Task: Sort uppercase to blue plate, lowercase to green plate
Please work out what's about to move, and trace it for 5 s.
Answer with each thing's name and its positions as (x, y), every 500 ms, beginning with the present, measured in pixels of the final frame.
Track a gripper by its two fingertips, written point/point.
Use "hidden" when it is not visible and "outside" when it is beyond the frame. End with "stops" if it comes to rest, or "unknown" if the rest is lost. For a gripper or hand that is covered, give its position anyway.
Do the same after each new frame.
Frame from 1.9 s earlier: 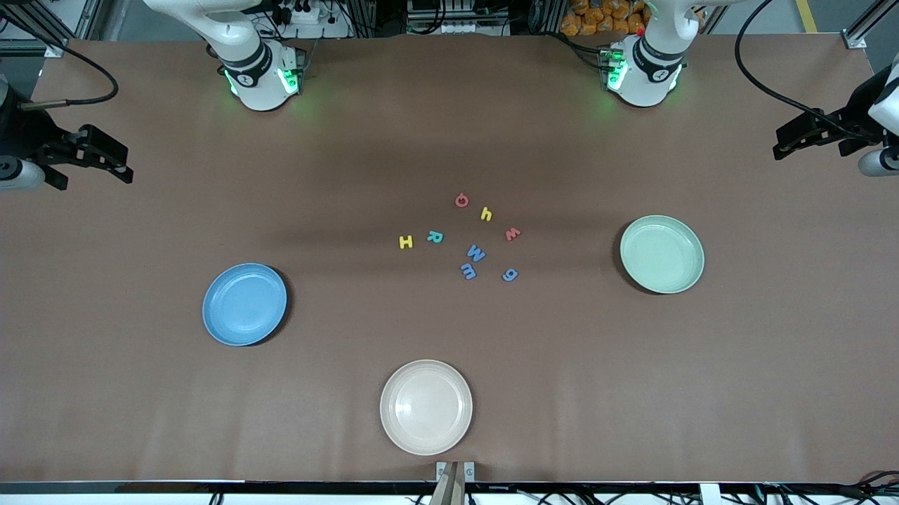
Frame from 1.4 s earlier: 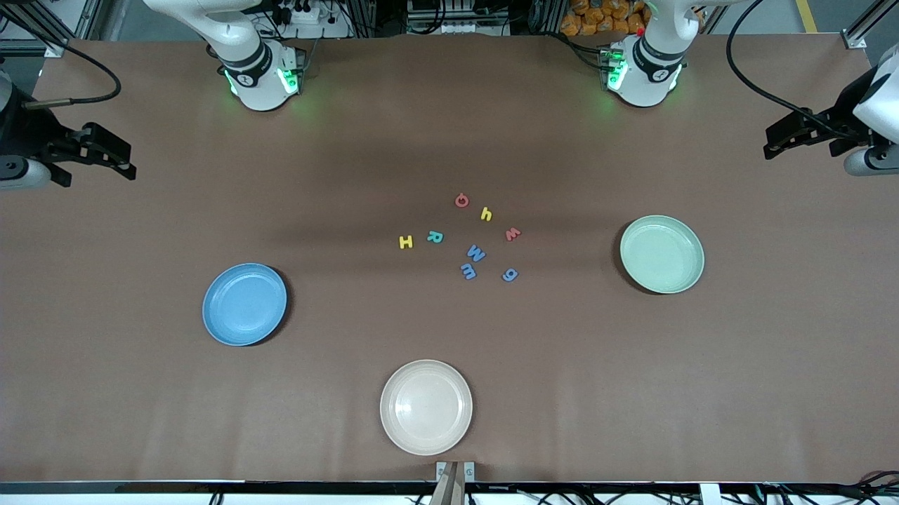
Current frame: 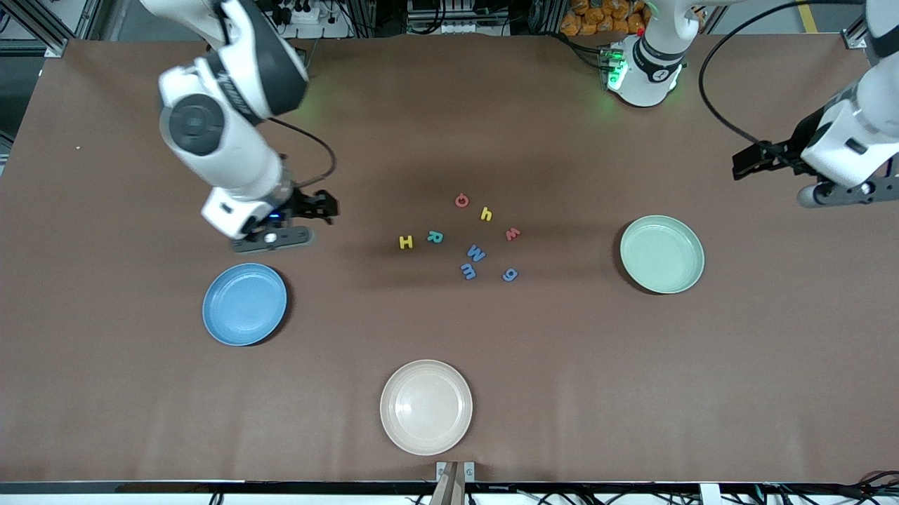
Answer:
yellow uppercase H: (406, 241) (406, 241) hidden hidden hidden hidden hidden hidden (216, 289) (231, 297) (246, 302)
robot's left gripper: (736, 177)/(790, 171) (715, 200)/(765, 195) (705, 212)/(753, 208) (701, 215)/(748, 210) (674, 221)/(720, 220) (647, 234)/(689, 232) (607, 245)/(648, 242) (557, 242)/(599, 247) (519, 244)/(557, 257) (506, 253)/(539, 272) (509, 258)/(541, 278)
robot's right gripper: (284, 227)/(329, 220) (361, 223)/(401, 219) (381, 228)/(417, 225) (387, 235)/(419, 232) (390, 238)/(417, 236) (392, 241)/(414, 240) (396, 246)/(409, 245) (326, 256)/(340, 255) (221, 282)/(236, 280) (224, 297)/(237, 296) (220, 302)/(246, 300)

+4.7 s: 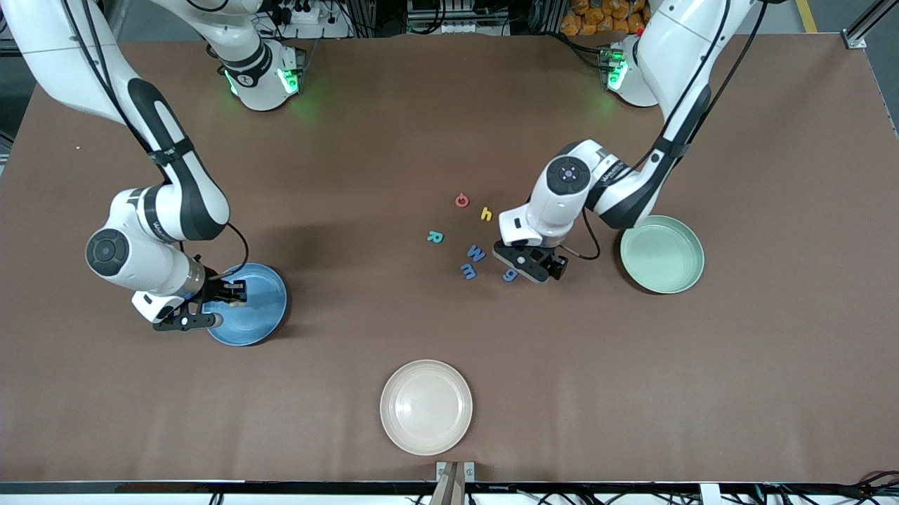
robot's left gripper: (511, 256)/(543, 277) (505, 256)/(536, 277) (496, 260)/(525, 281) (497, 261)/(523, 280) (500, 262)/(520, 279) (500, 262)/(520, 281) (499, 264)/(519, 284) (497, 265)/(516, 284) (498, 264)/(517, 284) (501, 269)/(512, 281) (509, 275)/(516, 283)
robot's right gripper: (230, 299)/(243, 298) (204, 302)/(241, 298) (170, 284)/(213, 281) (156, 263)/(201, 259) (159, 257)/(206, 251) (154, 258)/(201, 252) (153, 258)/(201, 252) (153, 258)/(200, 252) (153, 258)/(200, 252) (158, 257)/(206, 250) (189, 252)/(237, 245)

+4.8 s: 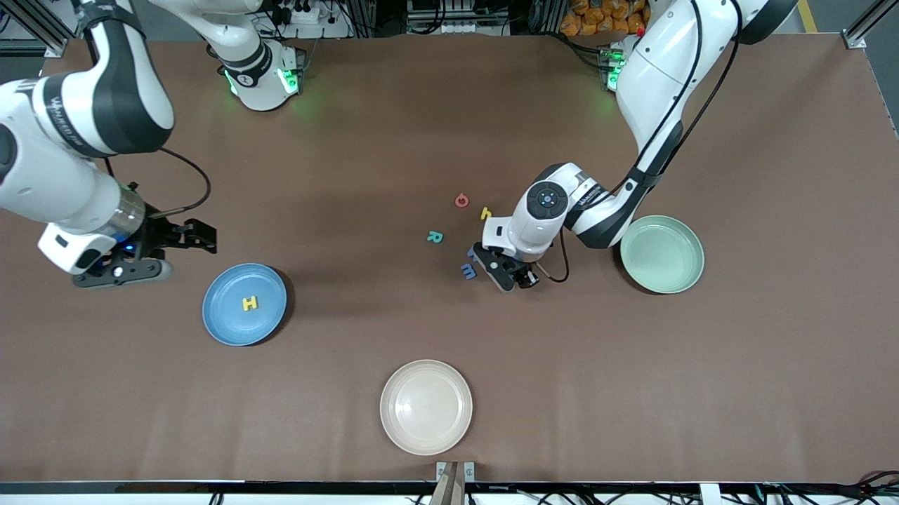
robot's left gripper: (503, 271)/(511, 281) (528, 276)/(535, 284) (593, 276)/(600, 284) (644, 264)/(653, 273) (661, 251)/(670, 258) (652, 247)/(667, 259) (630, 246)/(647, 255) (620, 244)/(636, 253) (617, 243)/(634, 252) (602, 240)/(619, 249) (592, 237)/(608, 247)
robot's right gripper: (165, 256)/(213, 249) (218, 248)/(265, 243) (312, 249)/(356, 248) (382, 236)/(422, 239) (425, 234)/(462, 238) (448, 250)/(482, 249) (456, 253)/(488, 252) (464, 255)/(488, 253) (469, 257)/(487, 254) (470, 258)/(487, 255) (443, 267)/(462, 266)

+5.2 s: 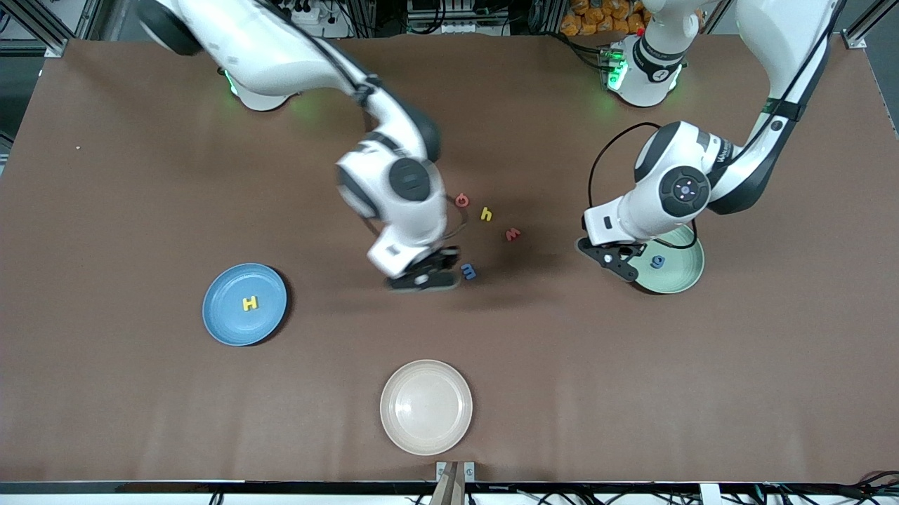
robot's left gripper: (590, 237)/(605, 246) (546, 230)/(560, 244) (516, 222)/(530, 238) (511, 228)/(525, 244) (503, 224)/(517, 240) (503, 223)/(517, 239) (505, 223)/(519, 239) (506, 225)/(520, 240) (507, 226)/(518, 239) (510, 230)/(516, 238) (512, 234)/(519, 241)
robot's right gripper: (416, 274)/(436, 273) (280, 297)/(301, 294) (206, 303)/(227, 301) (209, 302)/(229, 300) (215, 306)/(242, 303) (199, 314)/(239, 309) (210, 326)/(255, 316) (289, 378)/(337, 358) (220, 339)/(268, 326) (160, 266)/(212, 258) (149, 234)/(200, 228)

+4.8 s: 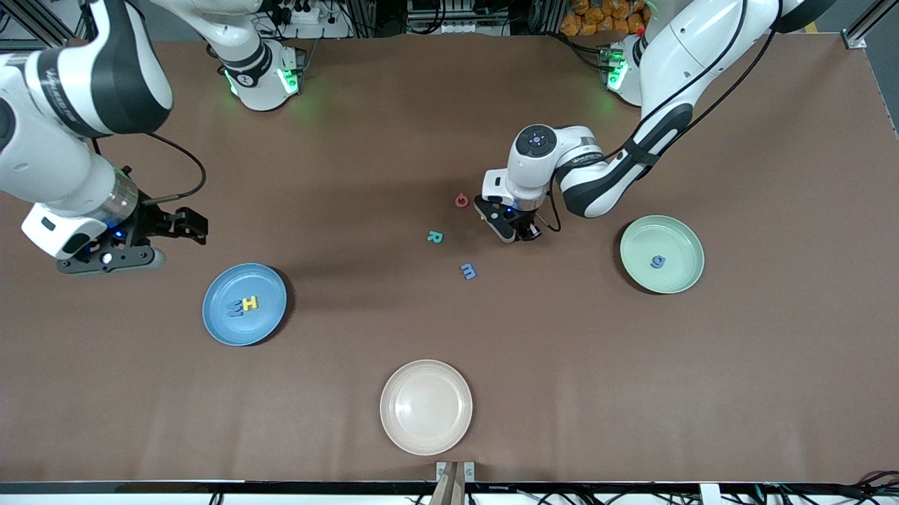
red lowercase w: (513, 234) (539, 248) (588, 255) hidden hidden hidden hidden hidden (680, 268) stops
robot's left gripper: (510, 231)/(516, 238) (531, 244)/(537, 251) (583, 248)/(589, 257) (657, 250)/(664, 260) (666, 241)/(682, 262) (657, 246)/(677, 263) (634, 244)/(659, 254) (642, 245)/(670, 252) (641, 244)/(670, 251) (659, 242)/(689, 248) (666, 246)/(697, 251)
robot's right gripper: (150, 245)/(202, 239) (127, 220)/(180, 215) (103, 203)/(157, 196) (96, 198)/(148, 190) (93, 192)/(146, 184) (94, 195)/(147, 186) (112, 202)/(164, 193) (240, 238)/(288, 232) (344, 252)/(386, 251) (402, 258)/(438, 264) (408, 247)/(442, 255)

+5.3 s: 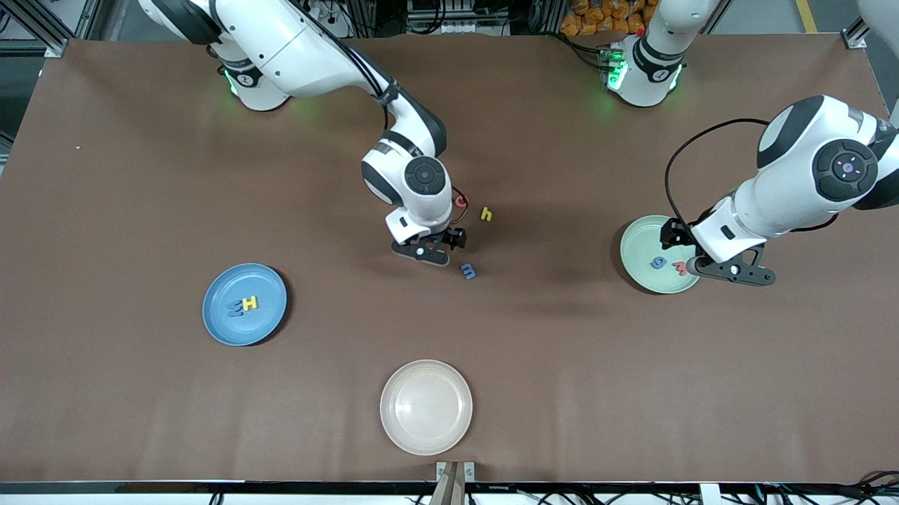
robot's left gripper: (665, 245)/(696, 251) (665, 245)/(696, 250) (658, 244)/(688, 250) (647, 243)/(677, 250) (641, 244)/(671, 250) (640, 244)/(668, 250) (636, 244)/(664, 250) (600, 239)/(627, 243) (536, 222)/(562, 226) (491, 211)/(515, 215) (480, 209)/(503, 213)
robot's right gripper: (416, 237)/(450, 246) (422, 235)/(454, 242) (424, 236)/(456, 243) (421, 235)/(450, 241) (423, 235)/(447, 240) (432, 236)/(445, 239) (426, 240)/(439, 243) (345, 268)/(361, 271) (227, 299)/(243, 300) (220, 306)/(235, 307) (205, 309)/(243, 311)

